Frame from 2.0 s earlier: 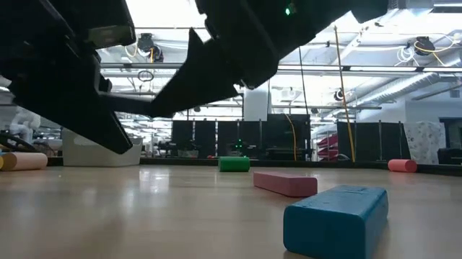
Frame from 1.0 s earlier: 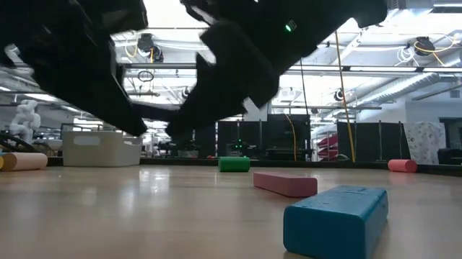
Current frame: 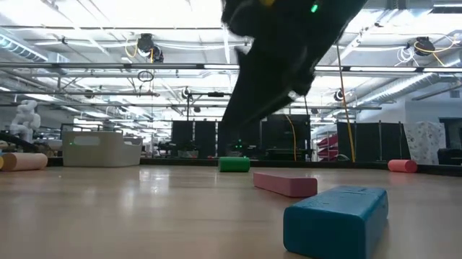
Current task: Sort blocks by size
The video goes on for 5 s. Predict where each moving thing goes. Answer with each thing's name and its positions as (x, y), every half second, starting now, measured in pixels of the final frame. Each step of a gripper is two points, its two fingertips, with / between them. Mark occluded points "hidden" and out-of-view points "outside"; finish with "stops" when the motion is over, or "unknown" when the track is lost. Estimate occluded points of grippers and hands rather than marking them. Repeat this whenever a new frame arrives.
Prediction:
pink rectangular block: (285, 184) (285, 184) (287, 181) (287, 179) (279, 177) (207, 124) (182, 97) (178, 81) (176, 74) (136, 65) (78, 56)
robot's left gripper: outside outside outside outside (13, 33)/outside (94, 28)/(73, 20) (136, 60)/(120, 64) (160, 70)/(146, 71) (163, 69)/(155, 69) (157, 58)/(152, 58) outside
robot's right gripper: (226, 127)/(238, 127) (238, 139)/(253, 142) (281, 173)/(298, 171) (281, 208)/(295, 201) (282, 199)/(283, 197) (191, 128)/(193, 127) (175, 103)/(177, 102) (172, 93)/(174, 93) (166, 82)/(169, 82) (170, 84)/(179, 80) (243, 71)/(235, 73)

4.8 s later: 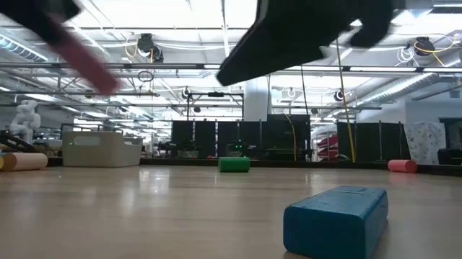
blue rectangular block: (336, 221) (336, 221) (336, 221) (337, 221) (299, 182) (234, 116) (205, 75) (202, 66) (203, 67) (203, 62) (101, 75)
robot's left gripper: (79, 51)/(71, 46) outside outside outside (58, 21)/(41, 1) (103, 25)/(93, 13) (145, 60)/(155, 42) (164, 70)/(182, 50) (176, 75)/(195, 55) (198, 58)/(202, 52) (138, 58)/(139, 55)
robot's right gripper: (221, 78)/(224, 70) (308, 110)/(279, 110) (416, 171)/(326, 159) (413, 223)/(320, 194) (368, 224)/(340, 214) (239, 129)/(240, 123) (219, 86)/(222, 79) (222, 80)/(225, 74) (222, 79)/(226, 72) (225, 75)/(229, 67) (217, 82)/(228, 69)

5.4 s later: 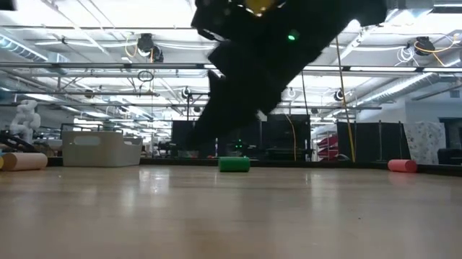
robot's left gripper: outside outside outside outside (59, 38)/(46, 34) (101, 78)/(93, 84) (173, 89)/(171, 95) (196, 92)/(199, 97) (189, 101)/(195, 105) (186, 104)/(191, 109) (186, 104)/(190, 109)
robot's right gripper: (191, 143)/(199, 137) (188, 148)/(196, 144) (227, 164)/(229, 155) (278, 147)/(278, 141) (329, 99)/(333, 99) (354, 120)/(361, 117) (399, 148)/(408, 142) (387, 153)/(400, 147) (397, 150)/(415, 143) (398, 160)/(414, 153) (406, 173)/(418, 165)

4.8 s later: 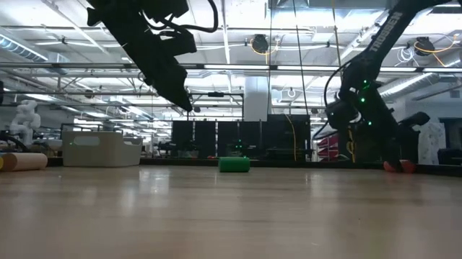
red cylinder block: (399, 166) (399, 166) (397, 166) (395, 166) (388, 154) (414, 118) (441, 86) hidden hidden hidden hidden
robot's left gripper: (186, 104)/(190, 109) (186, 104)/(191, 109) (186, 104)/(191, 109) (186, 104)/(191, 109) (186, 104)/(191, 109) (189, 102)/(194, 107) (196, 96)/(201, 101) (200, 91)/(204, 96) (208, 82)/(214, 86) stops
robot's right gripper: (405, 170)/(418, 162) (404, 172)/(416, 165) (400, 173)/(411, 166) (399, 172)/(406, 167) (402, 158)/(408, 154) (410, 119)/(416, 118) outside outside outside outside outside

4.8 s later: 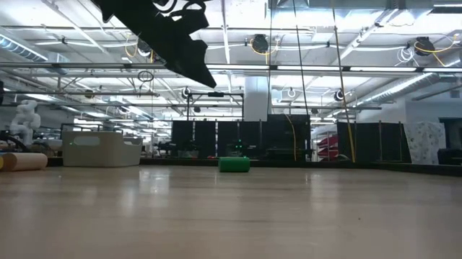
green cylinder block: (234, 164) (234, 164) (234, 164) (234, 164) (234, 164) (234, 164) (236, 161) (268, 137) (318, 100) (368, 63) hidden
robot's left gripper: (208, 82)/(215, 85) (203, 89)/(210, 91) (203, 91)/(211, 94) (185, 113)/(184, 119) (187, 112)/(188, 118) (183, 115)/(183, 121) (184, 115)/(184, 121) (190, 111)/(191, 117) (202, 103)/(204, 107) (211, 91)/(217, 93) (211, 91)/(217, 93)
robot's right gripper: outside outside (407, 100)/(410, 104) (295, 66)/(298, 77) (251, 128)/(254, 126) (233, 162)/(233, 156) (238, 170)/(238, 168) (256, 139)/(256, 138) (315, 92)/(311, 95) (382, 67)/(371, 72) outside

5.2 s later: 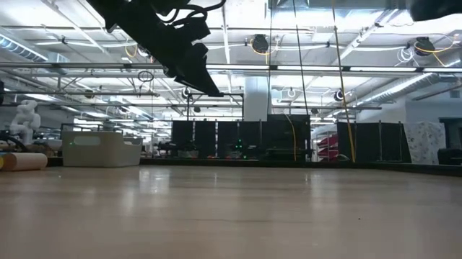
robot's left gripper: (211, 91)/(217, 93) (210, 92)/(216, 94) (207, 92)/(214, 94) (207, 91)/(214, 93) (184, 56)/(191, 56) (154, 62)/(160, 63) (102, 98)/(109, 101) (60, 119)/(64, 129) (37, 140)/(40, 152) (21, 158)/(25, 171) (35, 163)/(39, 171)
robot's right gripper: outside outside outside outside outside (391, 36)/(389, 41) (303, 34)/(310, 38) (301, 106)/(308, 103) (299, 118)/(305, 115) stops

